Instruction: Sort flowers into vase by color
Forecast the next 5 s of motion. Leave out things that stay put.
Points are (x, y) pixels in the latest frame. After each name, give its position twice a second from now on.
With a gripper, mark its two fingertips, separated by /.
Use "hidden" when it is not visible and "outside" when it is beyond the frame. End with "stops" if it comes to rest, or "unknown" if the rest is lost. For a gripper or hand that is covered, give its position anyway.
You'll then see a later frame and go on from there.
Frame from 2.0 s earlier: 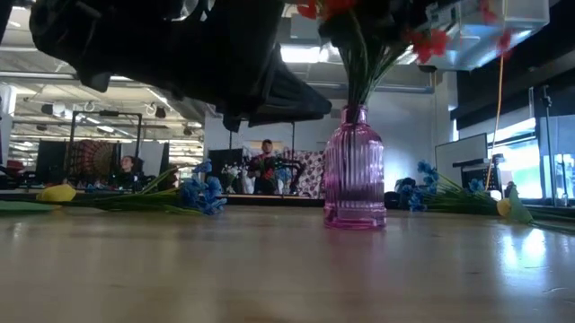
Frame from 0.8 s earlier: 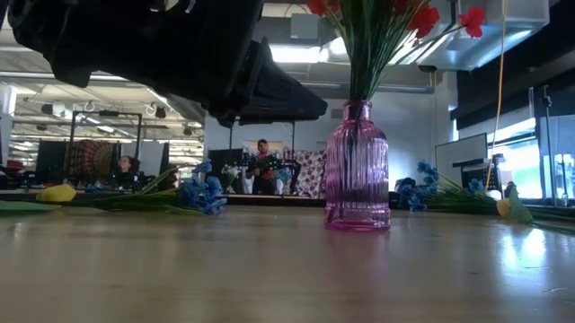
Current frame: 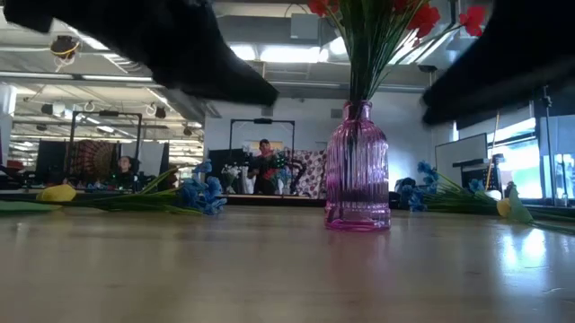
pink glass vase: (358, 170) (347, 170) (316, 172) (313, 172) (309, 172) stops
red flower bunch: (375, 67) (359, 69) (325, 70) stops
yellow tulip: (528, 213) (528, 213) (528, 213) (528, 213) (528, 213) (525, 210) (516, 203) (512, 91) hidden hidden hidden
robot's left gripper: (274, 99)/(274, 96) (239, 90)/(235, 85) (221, 94)/(215, 87) (188, 77)/(177, 64) (173, 63)/(158, 46) (111, 11)/outside (121, 13)/outside outside outside stops
robot's right gripper: (443, 100)/(439, 124) (362, 196)/(385, 197) (316, 189)/(340, 191) (378, 200)/(397, 211) (498, 196)/(521, 182) (519, 225)/(539, 216) (527, 216)/(529, 215) (486, 92)/(486, 92) outside outside outside

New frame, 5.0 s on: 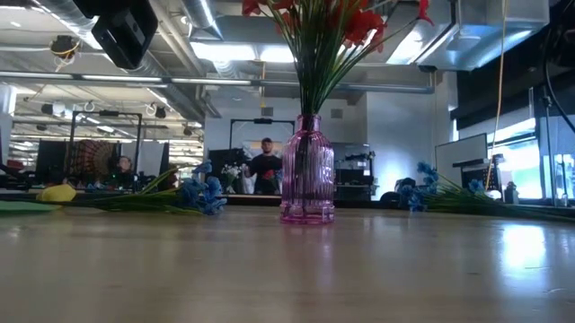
yellow tulip: (38, 199) (38, 199) (38, 199) (38, 199) (38, 199) (38, 199) (38, 199) (38, 199) (65, 188) (201, 141) (357, 123)
blue flower bunch: (160, 195) (160, 195) (160, 195) (160, 195) (160, 195) (160, 195) (160, 195) (161, 195) (173, 195) (212, 194) (231, 197)
robot's left gripper: outside outside outside (287, 26)/(288, 7) outside (142, 127)/(149, 123) (3, 186)/(17, 190) outside (33, 204)/(33, 204) (201, 75)/(201, 75) (391, 51)/(391, 51)

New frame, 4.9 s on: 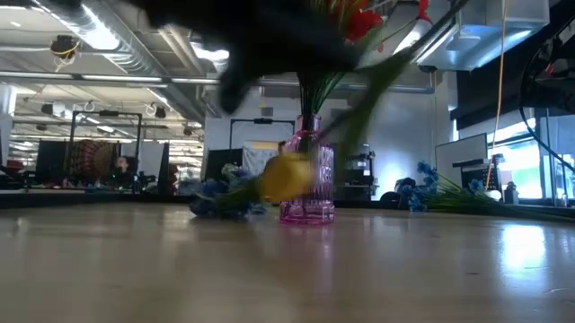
yellow tulip: (346, 121) (400, 133) (385, 237) (389, 240) (391, 240) (391, 240) (394, 238) (386, 237) (350, 112) hidden (561, 56)
blue flower bunch: (225, 196) (256, 201) stops
robot's left gripper: (357, 65)/(357, 65) (405, 103)/(413, 91) (345, 169)/(367, 145) (360, 133)/(392, 105) (385, 166)/(397, 164) (356, 188)/(393, 167) (314, 217)/(344, 202) (343, 246)/(369, 231) (407, 151)/(408, 150) outside outside

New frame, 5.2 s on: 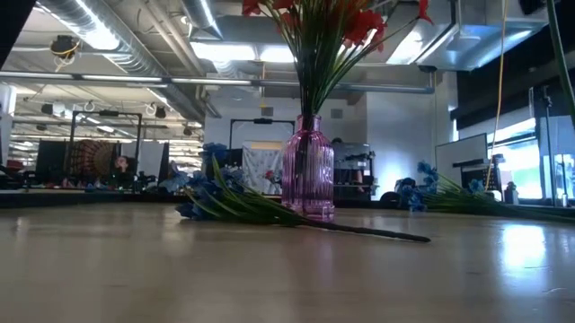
robot's left gripper: outside outside outside outside outside outside outside outside outside outside (303, 37)/(310, 30)
robot's right gripper: outside outside outside outside outside outside outside outside outside (480, 47)/(470, 55) (465, 147)/(469, 146)

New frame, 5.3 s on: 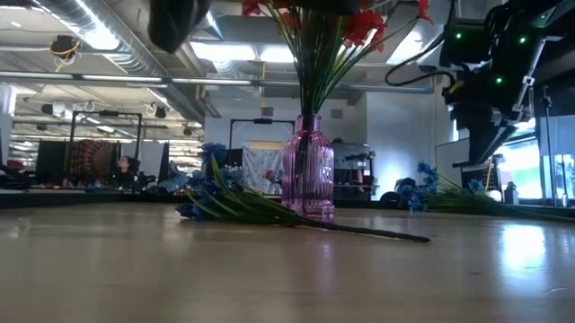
yellow tulip: hidden hidden hidden hidden (421, 202) (422, 207) (418, 207) (415, 208) (415, 204) (419, 194) (423, 184)
blue flower bunch: (463, 196) (463, 196) (461, 197) (430, 197) (384, 198) (379, 201) (374, 201) (369, 201) (370, 201) (380, 201) (390, 200)
robot's left gripper: (354, 3)/outside (309, 79)/(315, 72) (283, 60)/(289, 53) (284, 60)/(290, 53) (292, 70)/(298, 64) (292, 69)/(298, 63) (294, 67)/(300, 61) (294, 65)/(300, 58) (293, 64)/(299, 58) (290, 61)/(295, 53) (278, 47)/(284, 40)
robot's right gripper: (472, 162)/(479, 161) (480, 191)/(496, 188) (493, 205)/(511, 203) (475, 217)/(490, 216) (433, 171)/(442, 176) (423, 157)/(431, 161) (429, 207)/(437, 206) (419, 212)/(429, 213) (419, 220)/(428, 221) (436, 228)/(441, 227) (460, 179)/(461, 179)

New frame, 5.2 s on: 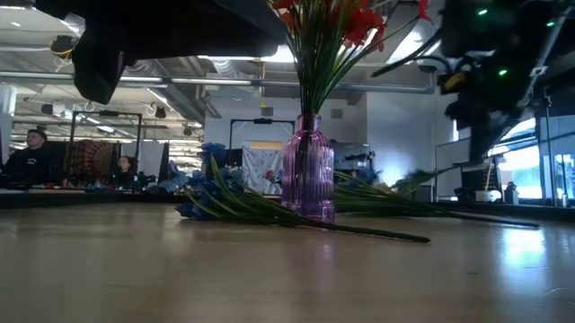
yellow tulip: (424, 180) (454, 205) (454, 205) (446, 202) hidden hidden hidden hidden hidden hidden hidden
robot's left gripper: (276, 44)/(281, 37) (277, 46)/(282, 38) (281, 50)/(287, 43) (276, 45)/(282, 38) (289, 58)/(295, 51) (323, 5)/outside outside outside outside outside outside
robot's right gripper: (474, 159)/(474, 159) (540, 187)/(543, 185) (459, 199)/(467, 195) (452, 211)/(453, 211) (422, 30)/(422, 31) outside outside stops

